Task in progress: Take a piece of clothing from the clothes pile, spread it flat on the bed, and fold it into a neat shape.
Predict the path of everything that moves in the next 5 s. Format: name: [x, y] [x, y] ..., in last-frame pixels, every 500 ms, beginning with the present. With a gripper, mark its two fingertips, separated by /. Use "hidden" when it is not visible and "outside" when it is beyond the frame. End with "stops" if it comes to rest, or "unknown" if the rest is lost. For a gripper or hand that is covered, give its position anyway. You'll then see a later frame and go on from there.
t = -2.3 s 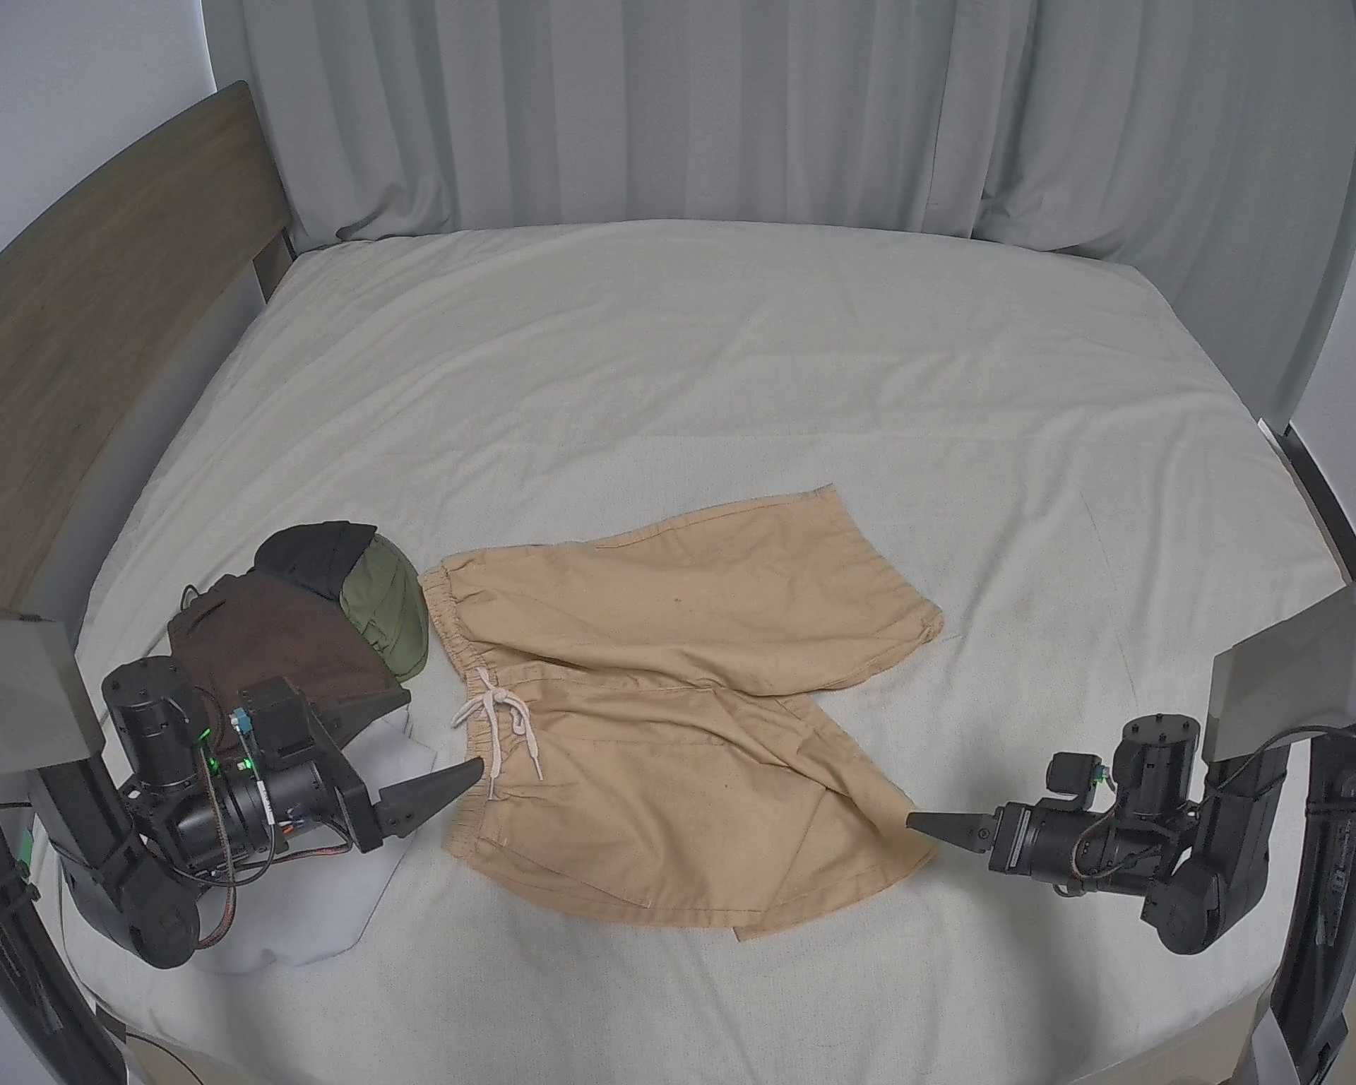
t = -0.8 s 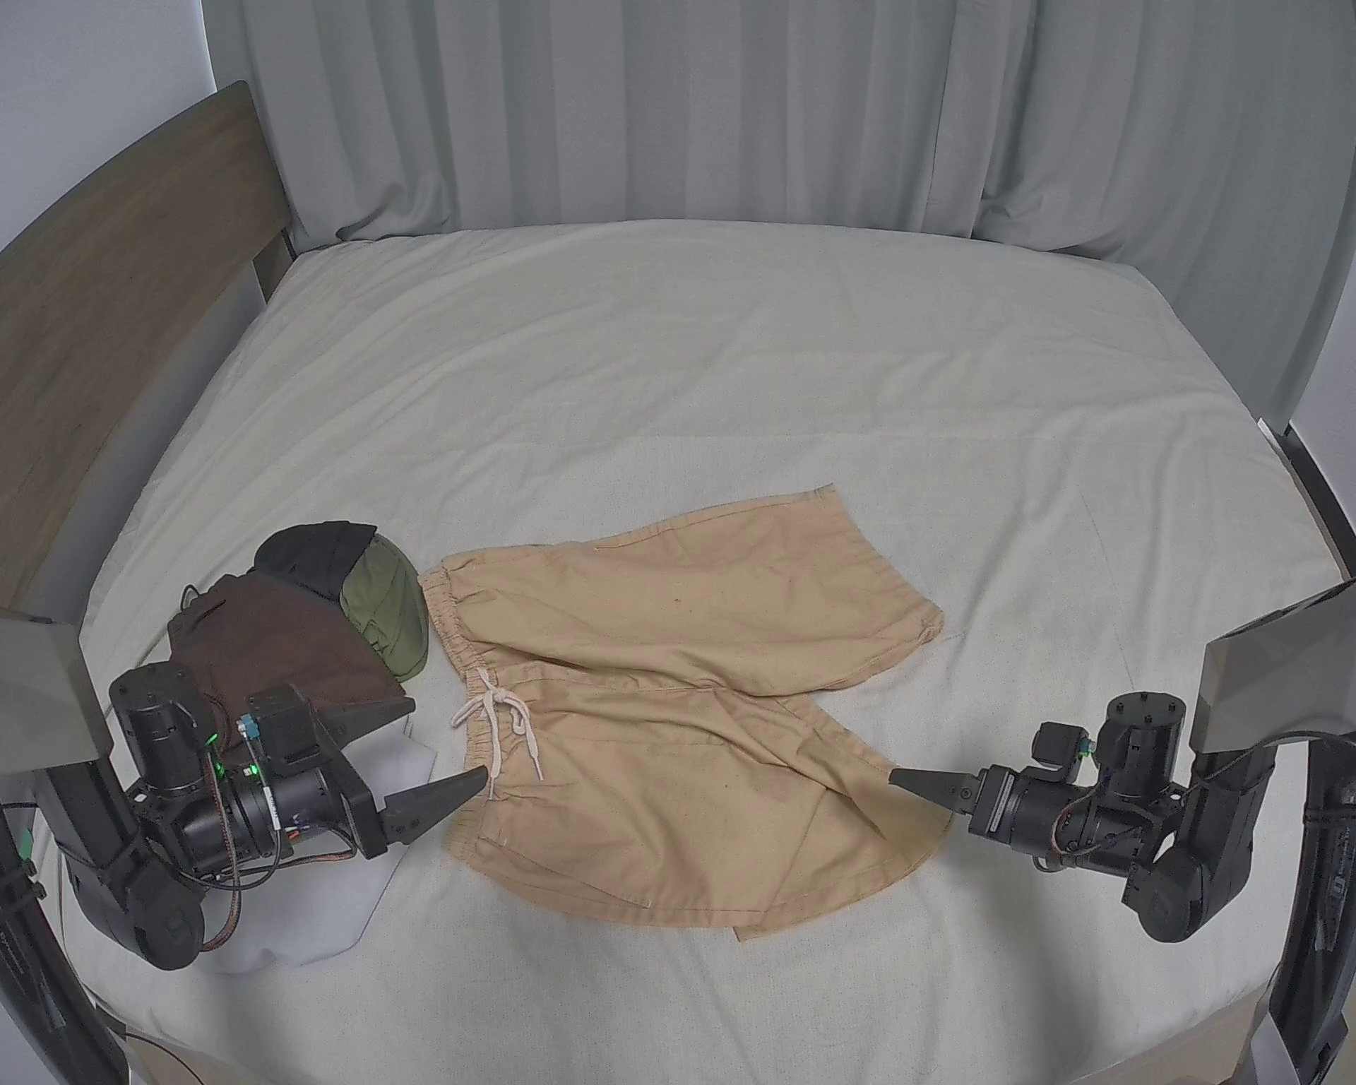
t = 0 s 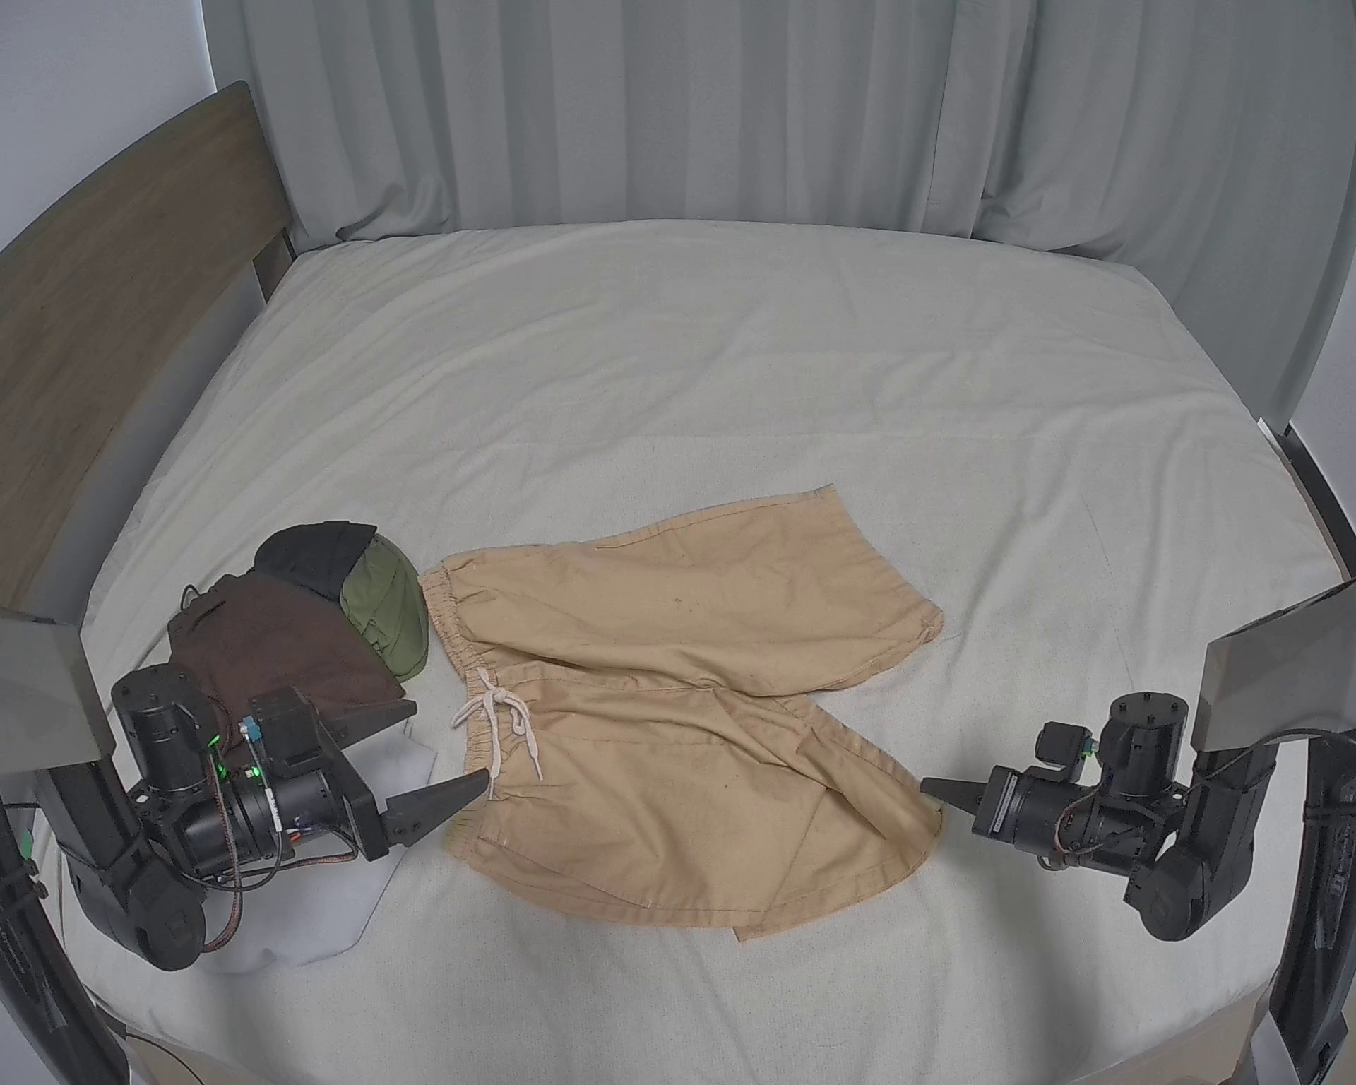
robot's right gripper: [925, 780]/[928, 781] [943, 750]/[946, 750] [956, 716]/[959, 716] [964, 673]/[967, 674] [960, 638]/[963, 639] [946, 628]/[948, 629] [919, 626]/[973, 636] [905, 717]/[963, 710] [890, 793]/[947, 776] [868, 845]/[926, 827] [851, 867]/[909, 849]

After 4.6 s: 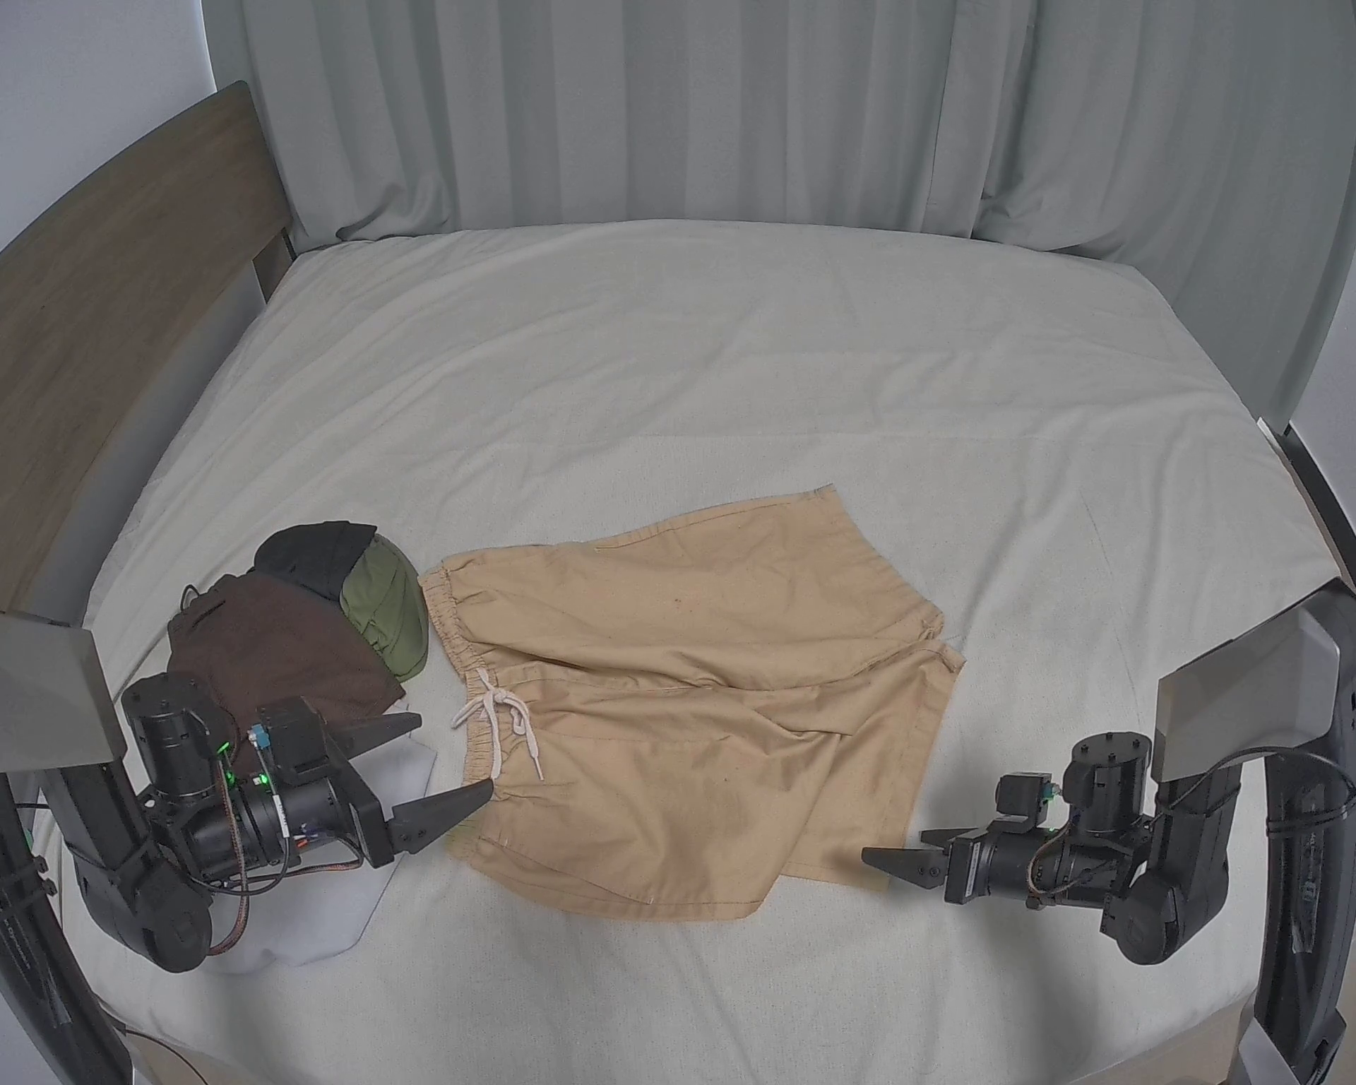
robot's left gripper: [421, 723]/[489, 787] [421, 725]/[489, 790] [420, 725]/[488, 789] [424, 730]/[491, 794] [423, 731]/[490, 794] [422, 739]/[488, 800] [425, 755]/[490, 802] [428, 782]/[492, 816] [425, 802]/[486, 821] [431, 825]/[491, 829] [446, 834]/[503, 818]
robot's right gripper: [866, 848]/[924, 831] [847, 867]/[905, 849] [827, 863]/[887, 856] [864, 858]/[867, 858] [921, 872]/[924, 871] [948, 866]/[951, 865] [912, 868]/[971, 854] [914, 863]/[973, 847] stops

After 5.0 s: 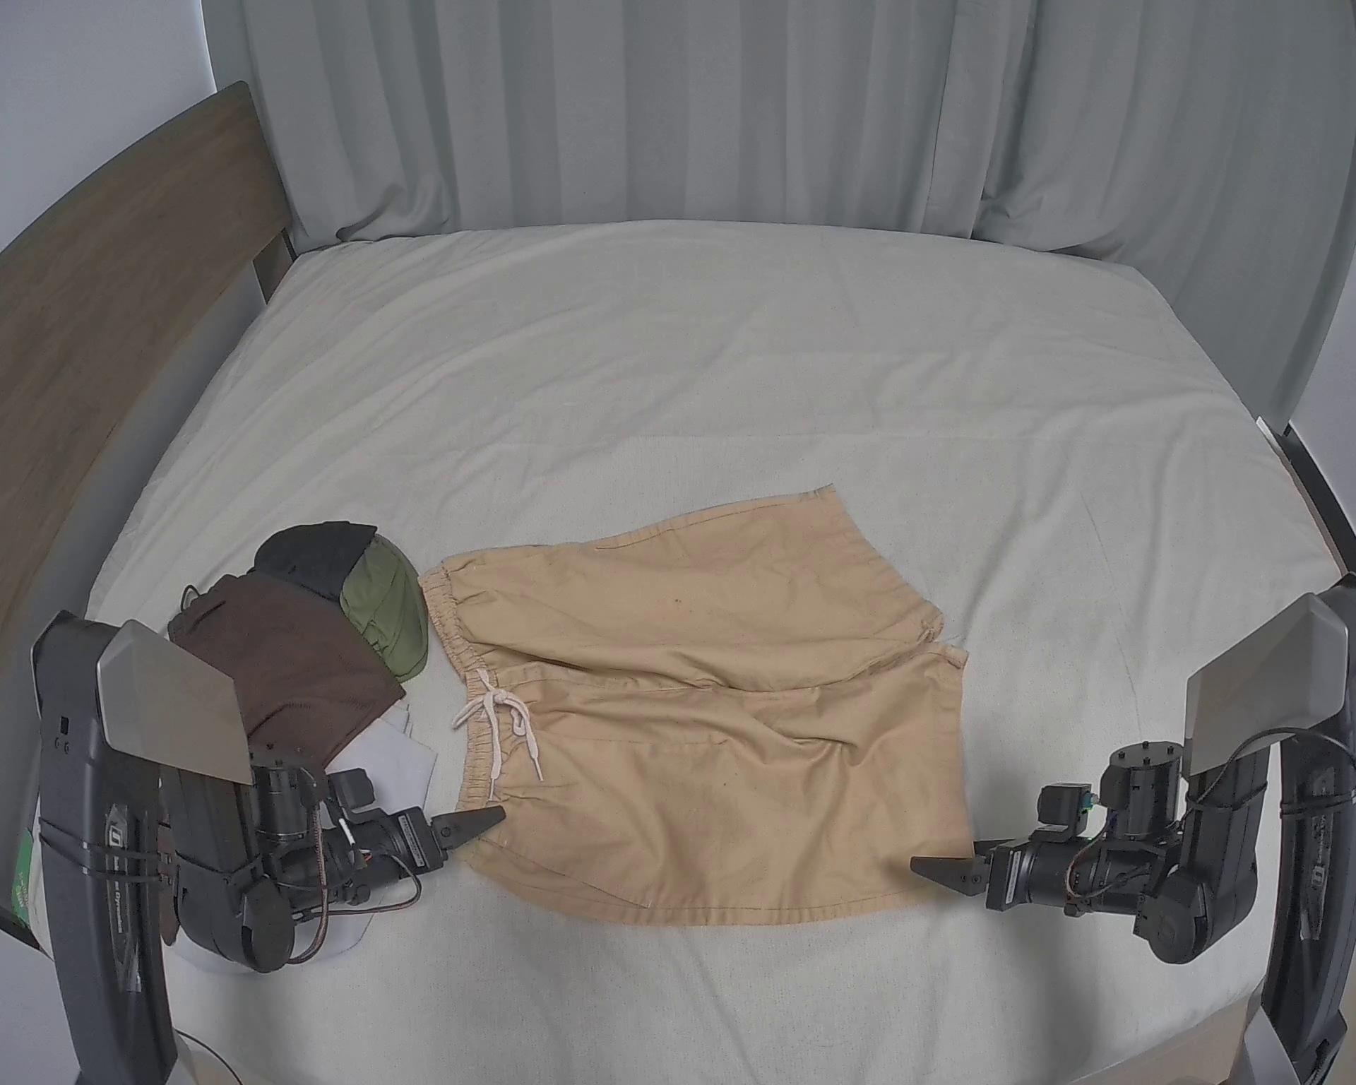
tan drawstring shorts: [706, 716] [706, 716] [706, 716] [706, 716] [706, 716] [706, 716] [706, 733] [706, 745] [703, 762] stops
robot's left gripper: [446, 834]/[503, 818] [454, 838]/[511, 822] [480, 834]/[484, 832] [480, 834]/[485, 832] [480, 834]/[485, 832] [480, 836]/[485, 835] [460, 877]/[465, 877] [453, 909]/[459, 910] [450, 935]/[456, 935] [450, 961]/[455, 963] [455, 931]/[460, 932]
robot's right gripper: [915, 859]/[974, 843] [914, 860]/[974, 844] [915, 861]/[974, 845] [913, 864]/[973, 848] [925, 866]/[956, 858] [942, 862]/[945, 861] [954, 890]/[957, 889] [961, 911]/[964, 910] [967, 929]/[970, 928] [970, 948]/[973, 946] [964, 914]/[967, 913]

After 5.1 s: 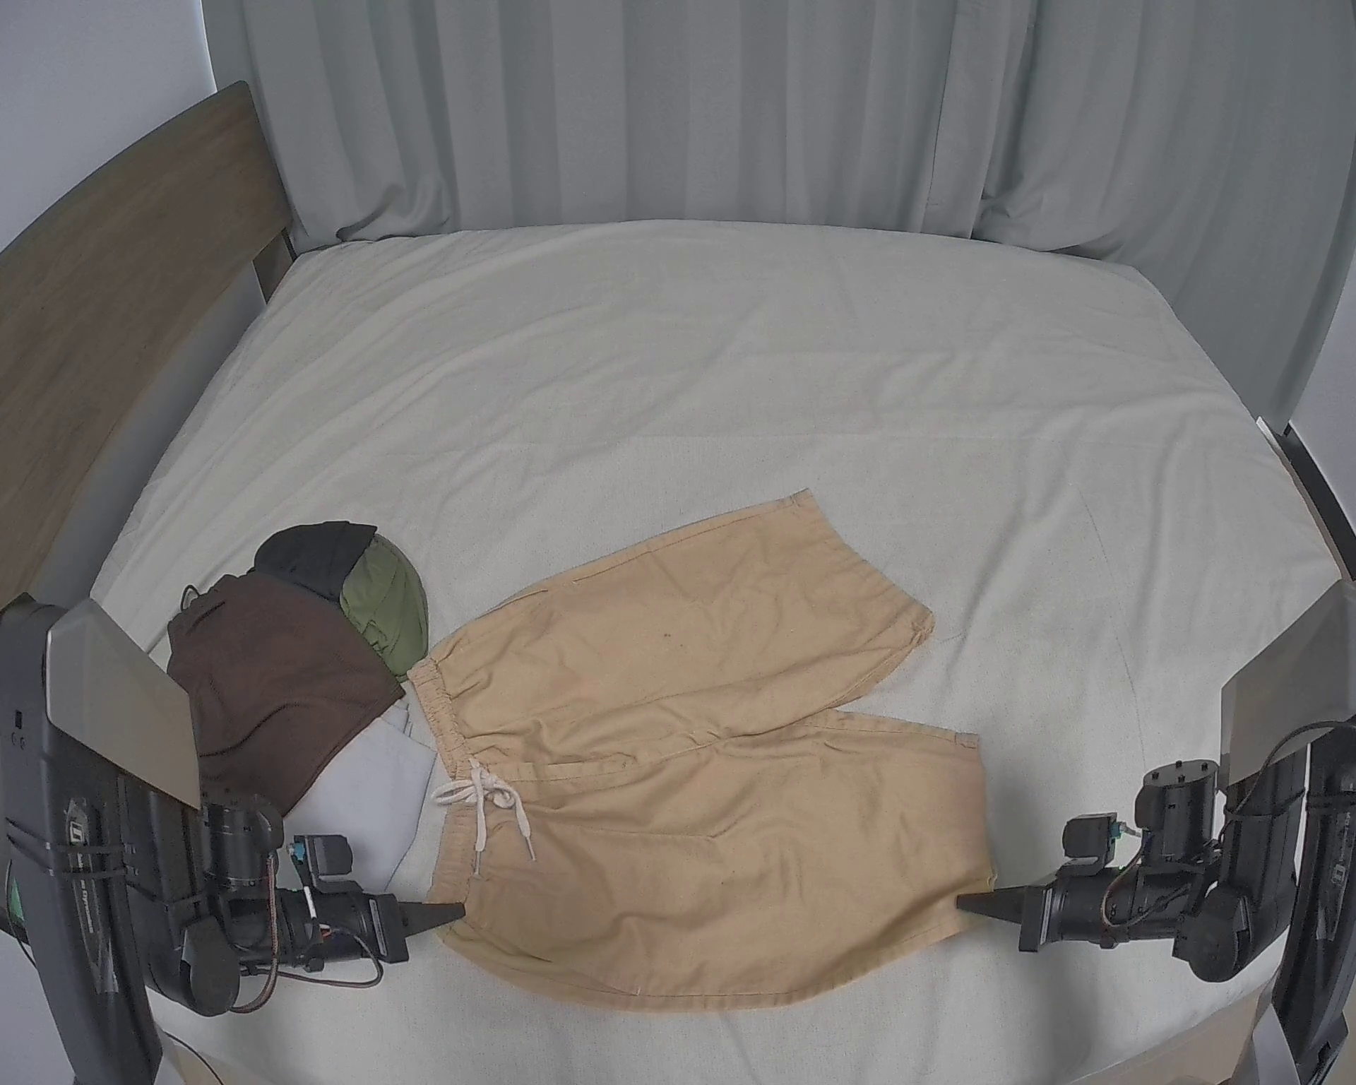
tan drawstring shorts: [701, 767] [695, 744] [693, 732] [691, 721] [689, 710] [692, 696] [695, 682] [697, 672] [697, 659] [693, 651] [686, 648]
robot's left gripper: [457, 914]/[462, 915] [459, 836]/[464, 836] [452, 808]/[457, 808] [451, 802]/[456, 801] [450, 791]/[454, 790] [444, 775]/[449, 775] [443, 765]/[448, 764] [440, 751]/[444, 749] [431, 725]/[436, 723] [428, 705]/[432, 703] [427, 696]/[432, 693]
robot's right gripper: [960, 899]/[963, 898] [951, 817]/[954, 817] [955, 776]/[958, 776] [959, 756]/[962, 755] [959, 715]/[961, 715] [956, 665]/[958, 665] [952, 624]/[954, 624] [947, 586]/[949, 586] [941, 533]/[944, 533] [926, 500]/[929, 500] [907, 486]/[909, 486]

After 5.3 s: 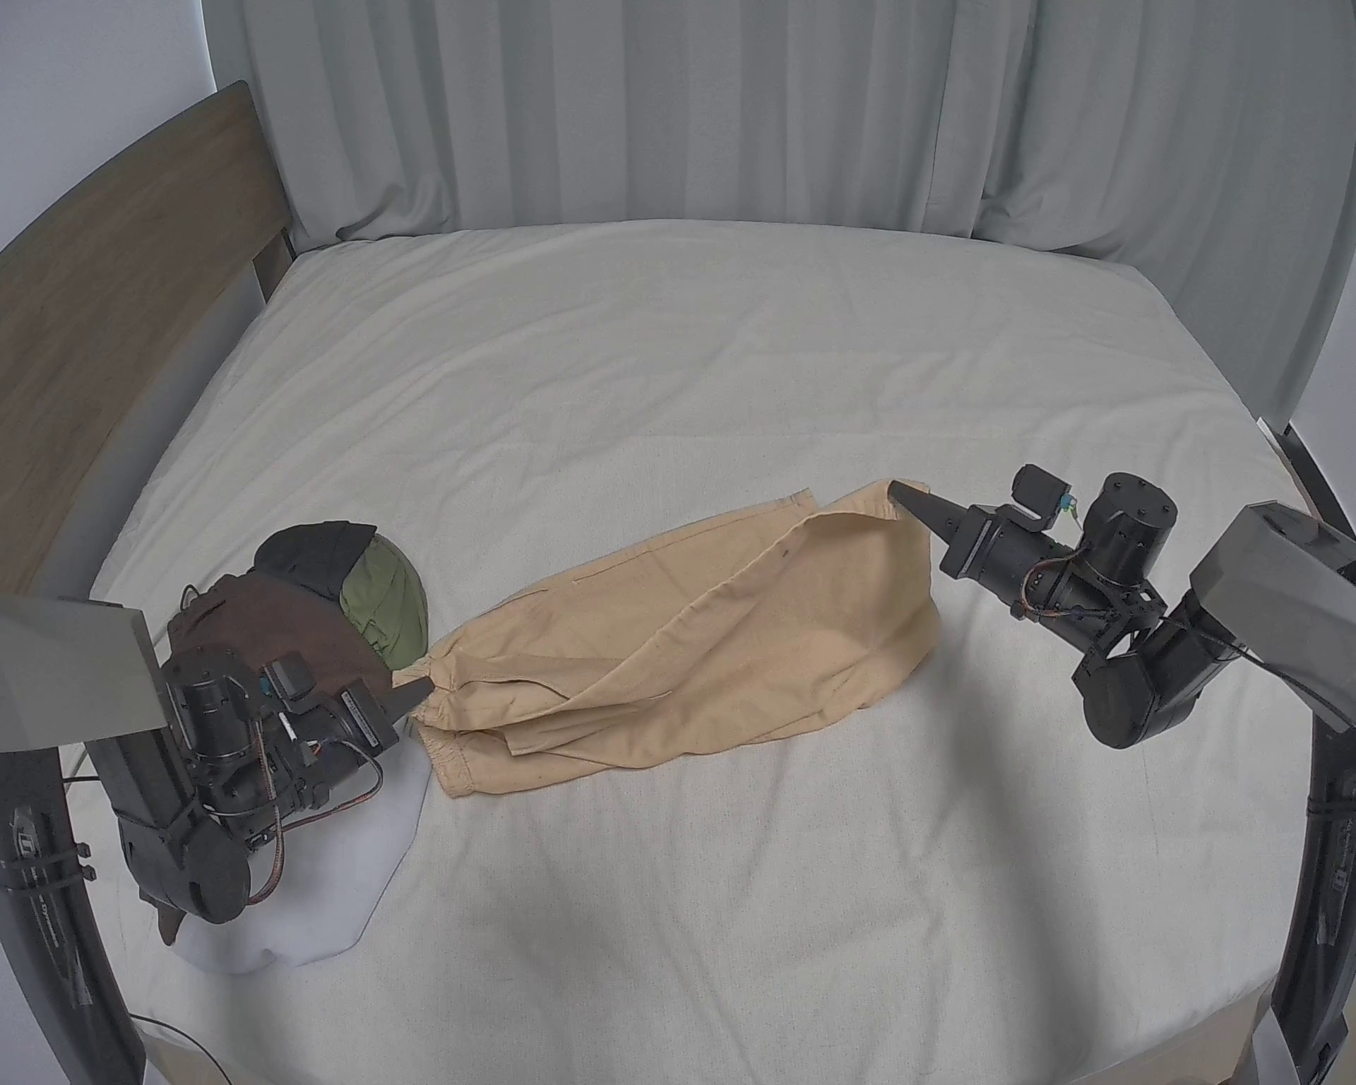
robot's left gripper: [426, 689]/[430, 686] [423, 682]/[428, 679] [429, 688]/[433, 685] [426, 679]/[430, 675] [392, 687]/[436, 637] [388, 664]/[432, 613] [393, 618]/[437, 567] [390, 606]/[448, 575] [391, 624]/[470, 626] stops
robot's right gripper: [894, 485]/[896, 485] [881, 480]/[883, 480] [870, 486]/[873, 487] [857, 483]/[865, 485] [836, 500]/[885, 504] [819, 555]/[872, 558] [795, 654]/[852, 652] [799, 712]/[859, 703] [805, 736]/[866, 727] [787, 703]/[847, 708] [747, 680]/[807, 689]

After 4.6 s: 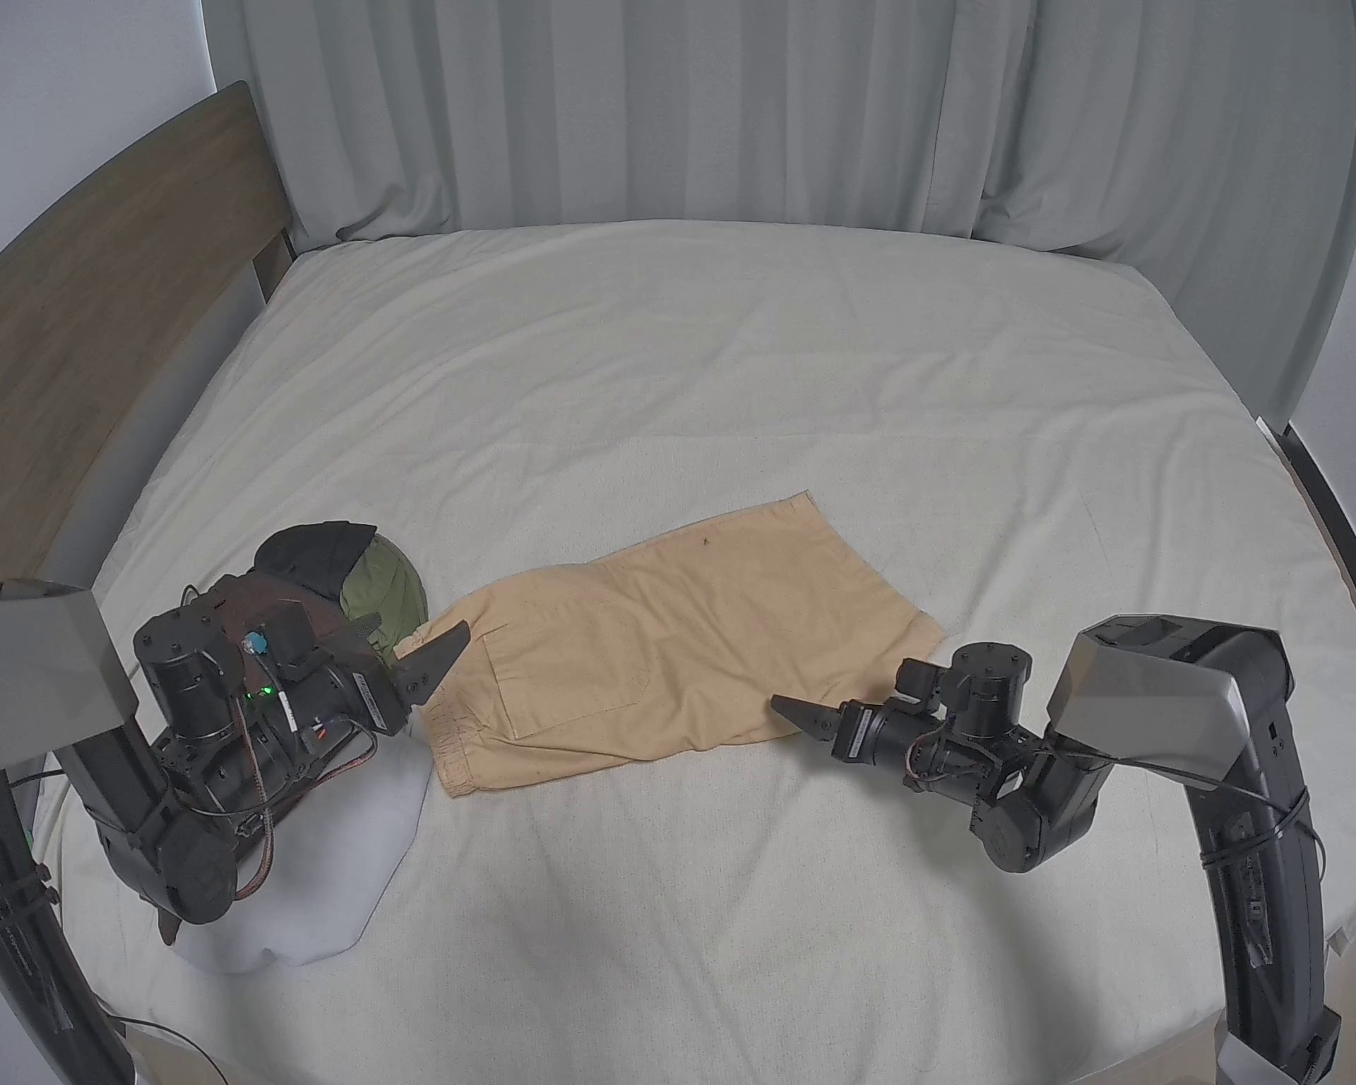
tan drawstring shorts: [670, 649] [670, 649] [670, 649] [684, 664] [706, 690] [735, 725] [757, 757] stops
robot's left gripper: [382, 622]/[466, 633] [383, 620]/[467, 631] [393, 621]/[478, 633] [394, 608]/[478, 619] [397, 615]/[480, 626] [400, 620]/[484, 631] [402, 626]/[486, 638] [425, 648]/[504, 668] [435, 655]/[511, 676] [462, 678]/[531, 713] [479, 717]/[543, 748]
robot's right gripper: [775, 696]/[835, 701] [746, 680]/[806, 689] [777, 689]/[780, 690] [794, 713]/[798, 713] [821, 750]/[825, 751] [855, 808]/[860, 808] [885, 851]/[889, 851] [869, 865]/[909, 862] [852, 907]/[918, 886] [862, 789]/[907, 757] [888, 752]/[927, 718]

